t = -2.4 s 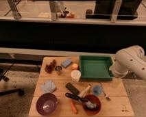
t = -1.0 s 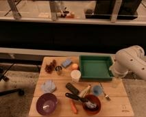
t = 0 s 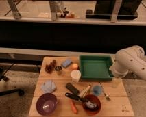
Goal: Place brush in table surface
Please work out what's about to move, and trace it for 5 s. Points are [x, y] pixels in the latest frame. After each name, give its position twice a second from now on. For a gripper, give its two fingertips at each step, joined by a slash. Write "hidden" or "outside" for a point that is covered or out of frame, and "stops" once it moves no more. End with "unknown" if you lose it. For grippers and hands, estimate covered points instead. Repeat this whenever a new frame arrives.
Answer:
robot's right gripper: [114, 87]/[109, 70] [114, 87]/[109, 70] [114, 87]/[109, 70] [114, 87]/[109, 70] [114, 87]/[109, 70] [114, 87]/[109, 70] [114, 87]/[109, 70] [114, 87]/[109, 70] [114, 87]/[109, 71] [113, 89]/[109, 72] [113, 92]/[108, 75]

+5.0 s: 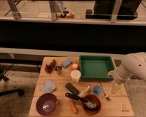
robot's right gripper: [113, 92]/[108, 75] [110, 97]/[105, 78] [107, 101]/[102, 82] [104, 105]/[100, 85] [102, 110]/[97, 89] [96, 115]/[92, 93] outside/[90, 95] outside/[87, 95] [88, 116]/[86, 94] [85, 115]/[84, 93] [83, 115]/[83, 93]

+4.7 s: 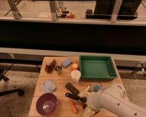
robot's right gripper: [85, 115]/[84, 93] [82, 115]/[82, 93] [80, 114]/[81, 93] [78, 113]/[80, 92] [77, 112]/[79, 92] [76, 110]/[79, 91] [76, 109]/[79, 90] [76, 109]/[79, 90] [77, 106]/[79, 92] [78, 101]/[78, 98] [78, 100]/[78, 99]

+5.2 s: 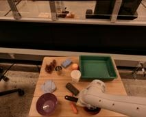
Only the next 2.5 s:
black-handled dish brush: [82, 102] [82, 102] [83, 101] [83, 101] [84, 100] [85, 100]
robot's right gripper: [78, 100]/[78, 99] [78, 100]/[79, 99] [79, 99]/[79, 98] [79, 99]/[79, 98] [80, 98]/[81, 97] [82, 97]/[82, 96]

